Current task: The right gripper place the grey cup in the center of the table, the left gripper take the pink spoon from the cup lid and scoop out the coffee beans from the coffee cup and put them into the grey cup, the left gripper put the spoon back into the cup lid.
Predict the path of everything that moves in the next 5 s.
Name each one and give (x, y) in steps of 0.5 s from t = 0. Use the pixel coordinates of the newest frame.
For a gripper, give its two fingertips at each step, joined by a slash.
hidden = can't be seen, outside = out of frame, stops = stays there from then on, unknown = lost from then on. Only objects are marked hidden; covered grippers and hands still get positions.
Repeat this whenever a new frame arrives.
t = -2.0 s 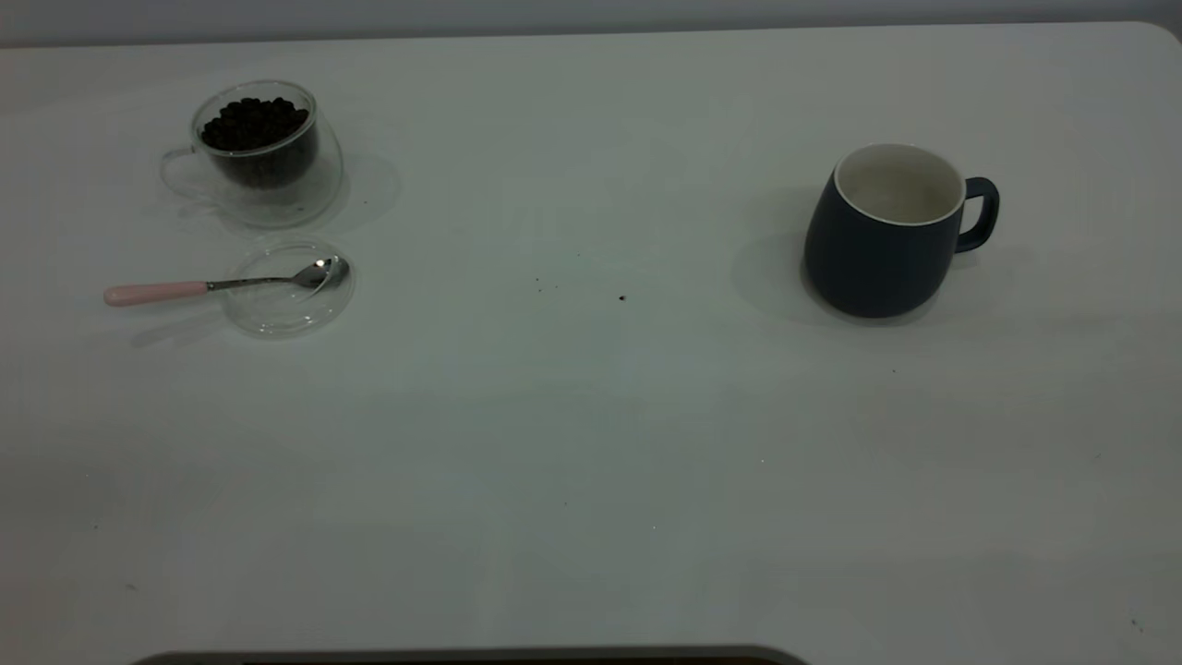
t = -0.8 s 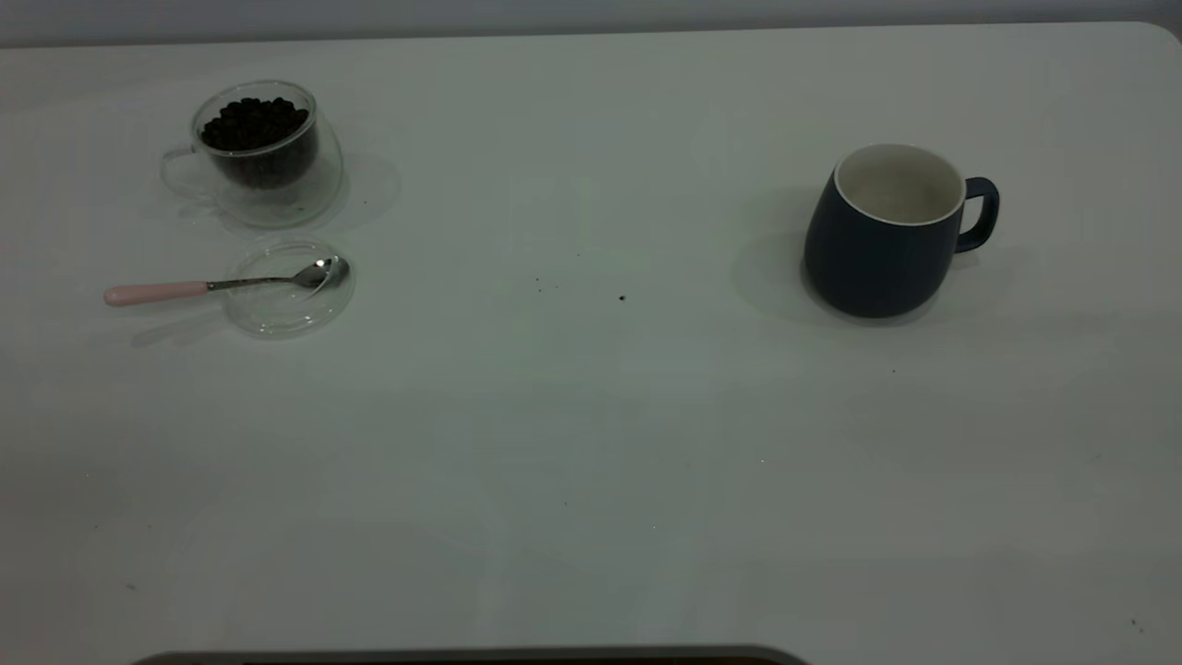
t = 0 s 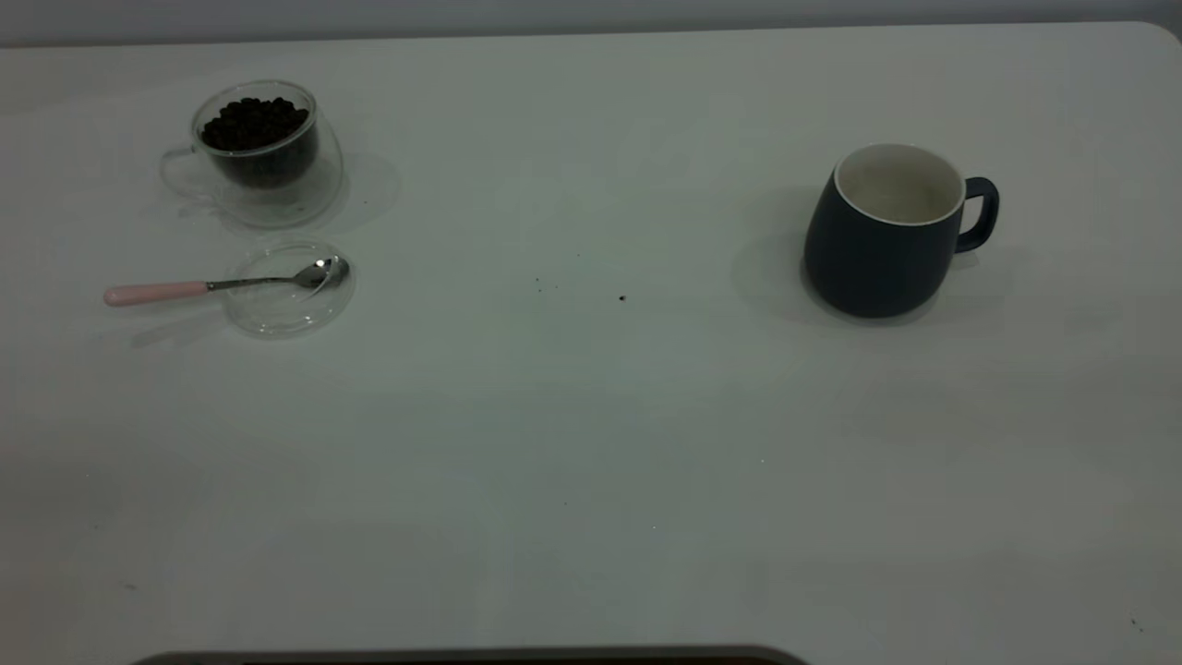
dark grey cup: (890, 229) (890, 229) (890, 229) (890, 229) (890, 229) (861, 224) (787, 226) (708, 229) (694, 228) (675, 228) (552, 237)
robot's right gripper: outside outside outside (1142, 182)/(1156, 109) (1043, 239)/(1048, 169) (942, 247)/(949, 177) (743, 237)/(761, 164) (621, 178)/(653, 101) (766, 200)/(807, 146) (735, 257)/(769, 200) (593, 269)/(623, 209)

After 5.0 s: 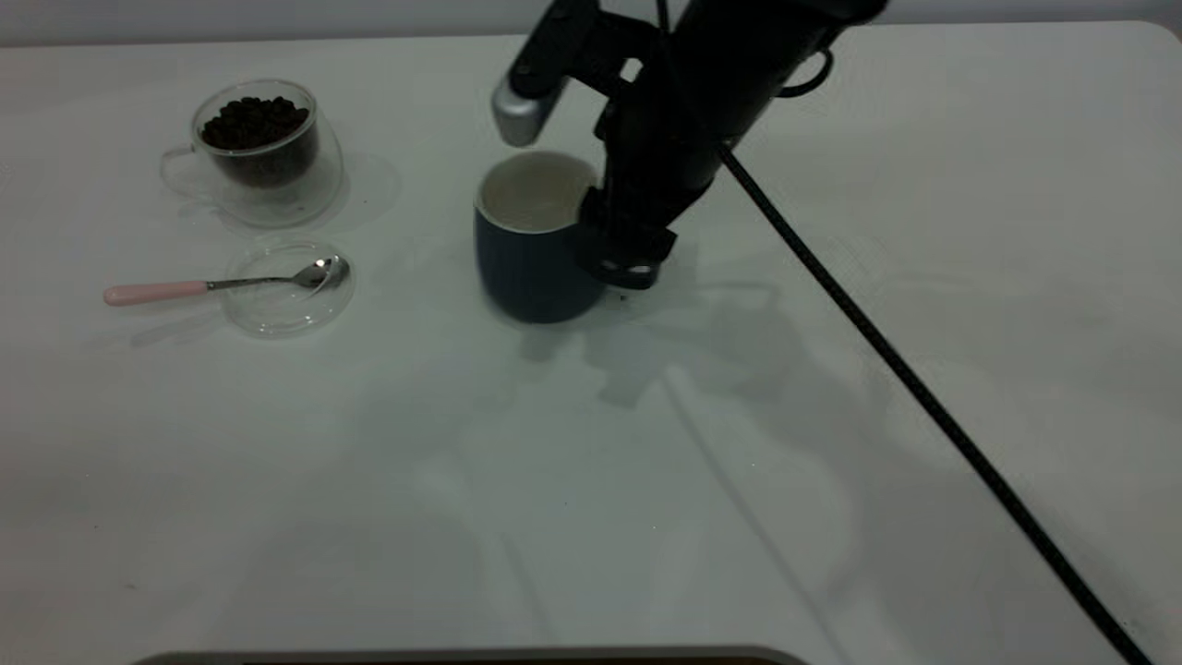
robot's right gripper: (598, 267)/(628, 207) (772, 119)/(821, 68) outside outside outside outside outside outside stops

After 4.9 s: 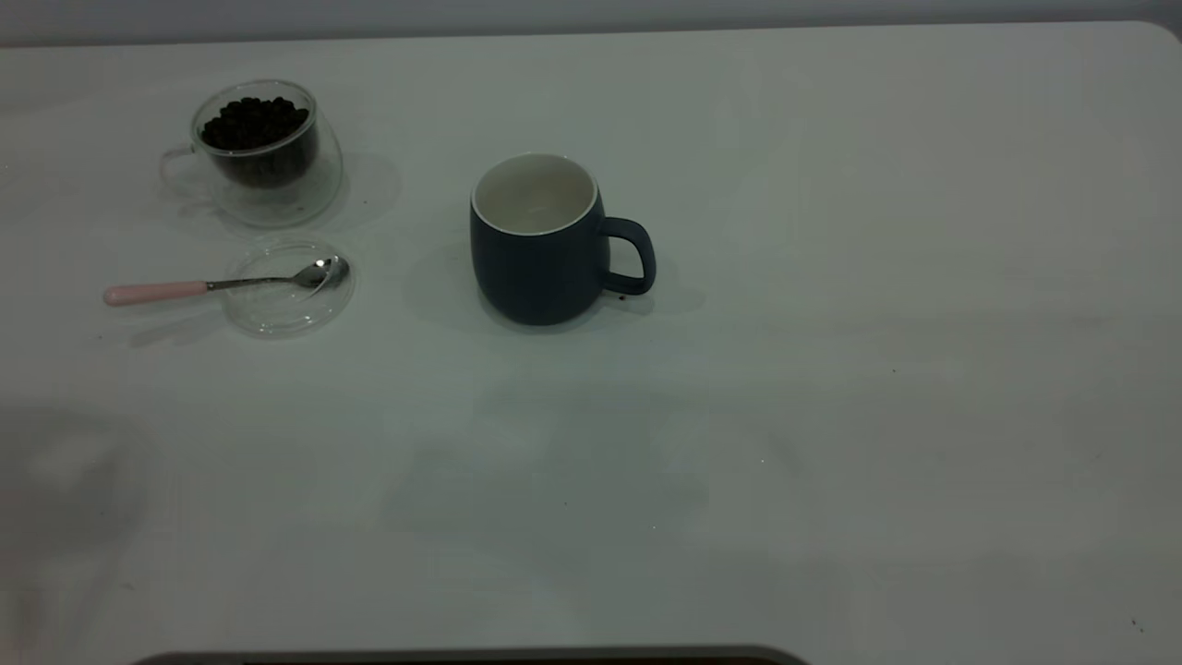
pink-handled spoon: (227, 283) (227, 283) (227, 283) (227, 283) (227, 283) (227, 283) (227, 284) (227, 275) (226, 267) (179, 250) (127, 133)
robot's left gripper: outside outside outside (47, 305)/(81, 257) (98, 302)/(118, 249) (131, 312)/(144, 257) (182, 316)/(196, 263) (185, 293)/(193, 258) (186, 275)/(189, 265) (131, 261)/(133, 252) (67, 118)/(67, 111)

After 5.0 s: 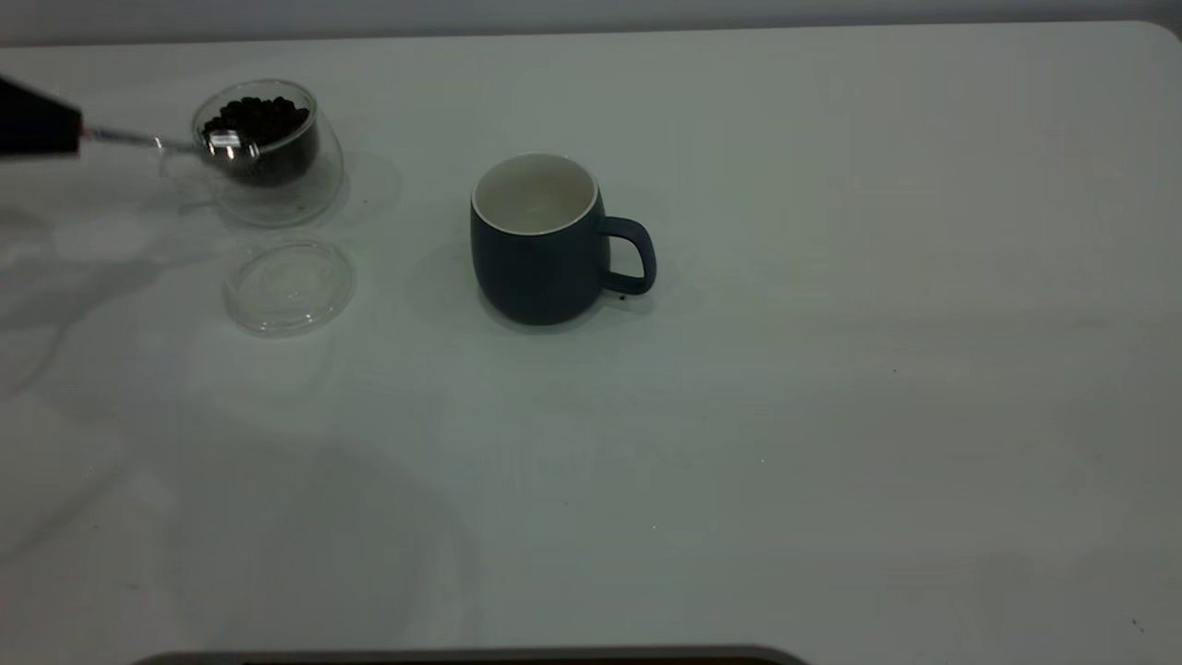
pink-handled spoon: (126, 137) (145, 95) (163, 82) (171, 105) (168, 107) (170, 106) (162, 112) (139, 103) (147, 86) (166, 68) (247, 55)
spoonful of coffee beans: (257, 127) (257, 127) (257, 127) (259, 130) (263, 131) (267, 129) (262, 125) (244, 115) (253, 97) (273, 77) (353, 71)
robot's left gripper: (69, 133)/(70, 125) (114, 40)/(118, 36) (115, 51)/(120, 49) (140, 90)/(145, 87) (119, 88)/(124, 80) (138, 101)/(142, 92) (127, 107)/(129, 97) (103, 106)/(104, 96) (95, 97)/(96, 85) (122, 66)/(123, 54) (153, 29)/(154, 16)

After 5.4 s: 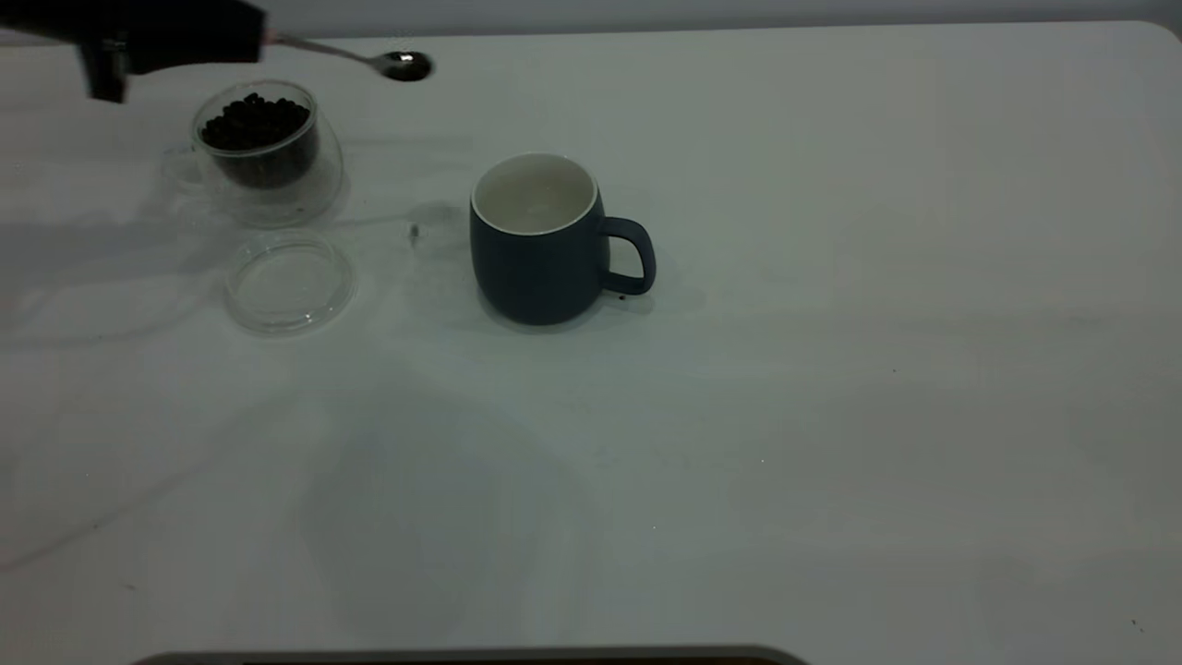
pink-handled spoon: (305, 46) (365, 64) (425, 82) (444, 94) (403, 96) (313, 85) (210, 101) (105, 198) (156, 267) (209, 275) (229, 278)
spoonful of coffee beans: (410, 66) (466, 93) (522, 120) (544, 180) (543, 229) hidden hidden hidden hidden hidden hidden
robot's left gripper: (261, 39)/(263, 27) (367, 43)/(370, 30) (400, 64)/(403, 54) (401, 84)/(404, 79) (400, 83)/(402, 80) (322, 19)/(325, 12) (141, 86)/(142, 75) (33, 207)/(36, 196) (99, 271)/(102, 261) (168, 279)/(171, 270) (184, 282)/(189, 271)

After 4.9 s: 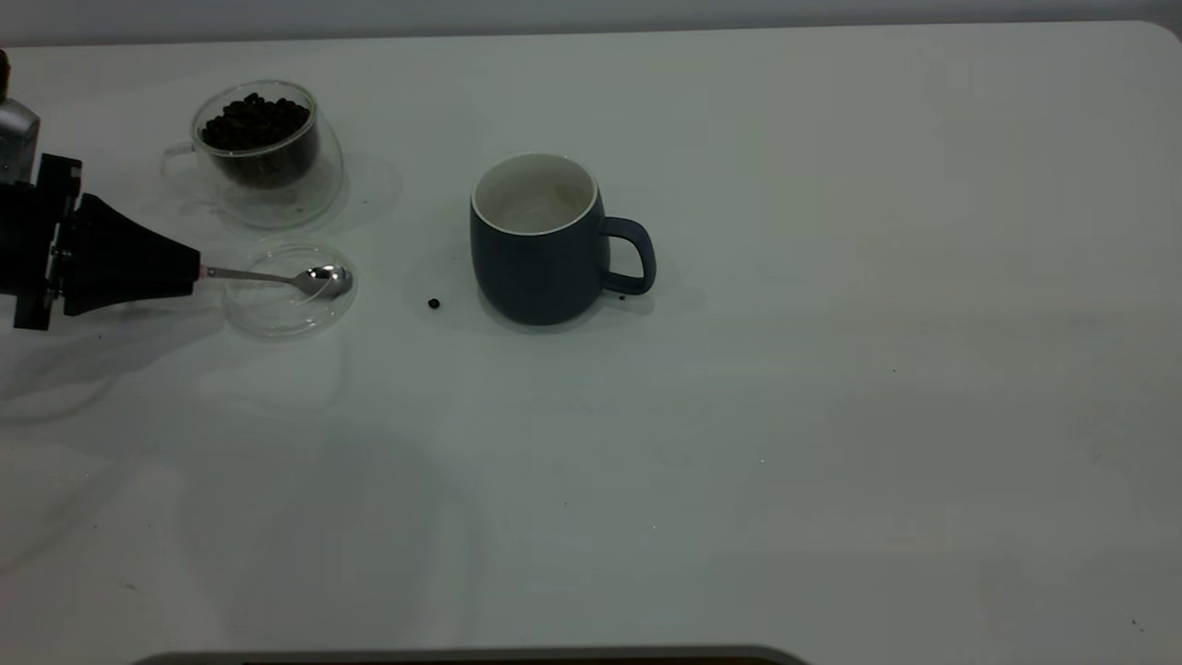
robot's left gripper: (185, 280)/(189, 271) (176, 297)/(193, 267) (106, 236)/(134, 212) (9, 44)/(55, 15) outside outside outside outside outside outside outside

